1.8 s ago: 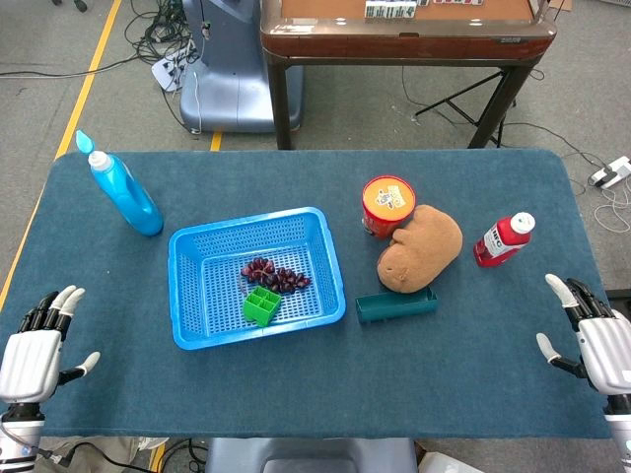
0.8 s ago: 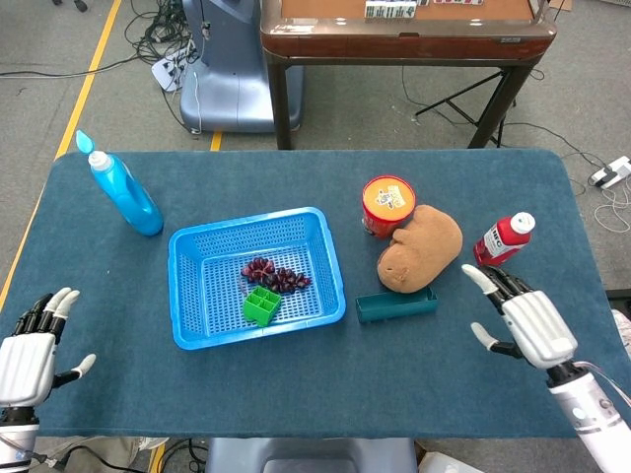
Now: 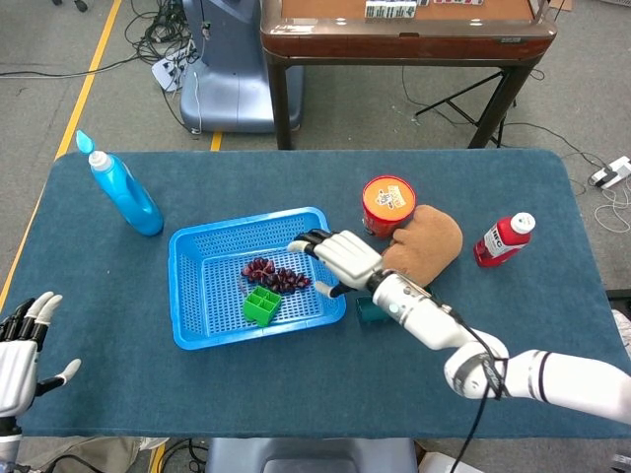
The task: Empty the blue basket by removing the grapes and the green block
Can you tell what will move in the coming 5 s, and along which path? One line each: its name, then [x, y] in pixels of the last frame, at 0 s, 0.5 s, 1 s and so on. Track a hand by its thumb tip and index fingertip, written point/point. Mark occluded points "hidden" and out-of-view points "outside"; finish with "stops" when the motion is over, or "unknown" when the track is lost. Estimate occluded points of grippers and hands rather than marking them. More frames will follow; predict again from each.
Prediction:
bunch of dark red grapes: [275, 276] [275, 276] [275, 276] [275, 276] [274, 277] [274, 277] [276, 267] [314, 240] [369, 227] [363, 243] [348, 254]
left robot hand: [79, 361]/[61, 297] [75, 361]/[56, 297] [70, 361]/[50, 297] [65, 362]/[44, 298] [64, 362]/[42, 298] [65, 361]/[42, 297] [63, 358]/[40, 295] [65, 356]/[42, 292] [69, 356]/[47, 292] [70, 354]/[49, 290] [74, 349]/[55, 285]
right robot hand: [315, 284]/[289, 247] [280, 285]/[256, 248] [274, 291]/[250, 254] [271, 295]/[246, 259] [271, 297]/[248, 261] [267, 293]/[250, 264] [265, 276]/[252, 253] [302, 244]/[292, 221] [359, 226]/[348, 197] [369, 233]/[352, 188] [403, 256]/[387, 202]

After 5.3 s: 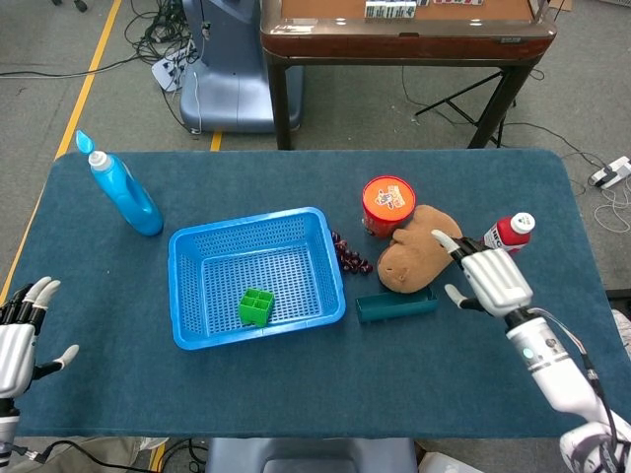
green block: [256, 306] [256, 306] [256, 306] [256, 306] [256, 306] [257, 306] [260, 301] [265, 290] stops
left robot hand: [78, 346]/[59, 282] [104, 330]/[98, 267] [186, 318]/[206, 266] [227, 312]/[258, 267] [236, 310]/[269, 265] [240, 314]/[274, 266] [245, 301]/[274, 253] [243, 273]/[267, 224] [241, 305]/[272, 260] [247, 304]/[274, 267] [251, 300]/[271, 271]
right robot hand: [447, 286]/[433, 233] [504, 315]/[499, 259] [511, 313]/[507, 256] [516, 314]/[513, 256] [519, 314]/[517, 257] [522, 315]/[522, 257] [525, 315]/[525, 257] [525, 314]/[527, 257] [524, 316]/[525, 258] [528, 317]/[530, 258] [528, 315]/[531, 257]

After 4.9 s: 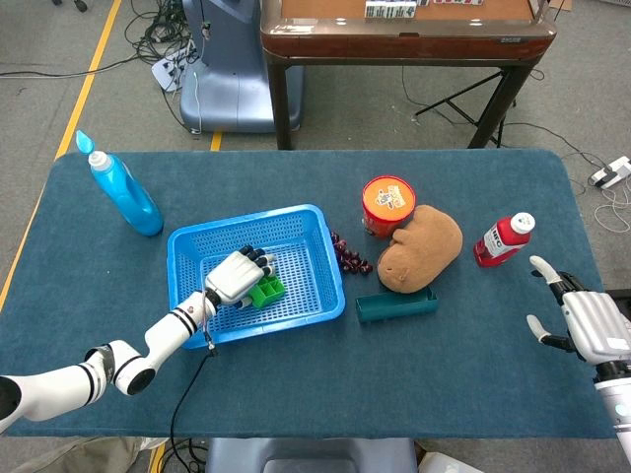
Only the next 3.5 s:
green block: [265, 290] [266, 289] [251, 271] [195, 254] [147, 250] [128, 253] [109, 258] [110, 258]
left robot hand: [250, 301]/[271, 270] [251, 299]/[270, 274] [237, 283]/[253, 255] [184, 270]/[194, 239] [139, 266]/[142, 235] [119, 267]/[128, 237] [121, 267]/[122, 215] [95, 287]/[84, 233]
right robot hand: [528, 315]/[531, 257] [528, 315]/[531, 257] [528, 315]/[531, 256] [528, 315]/[531, 256] [529, 317]/[533, 258] [532, 317]/[536, 258] [536, 319]/[540, 260] [530, 329]/[525, 288]

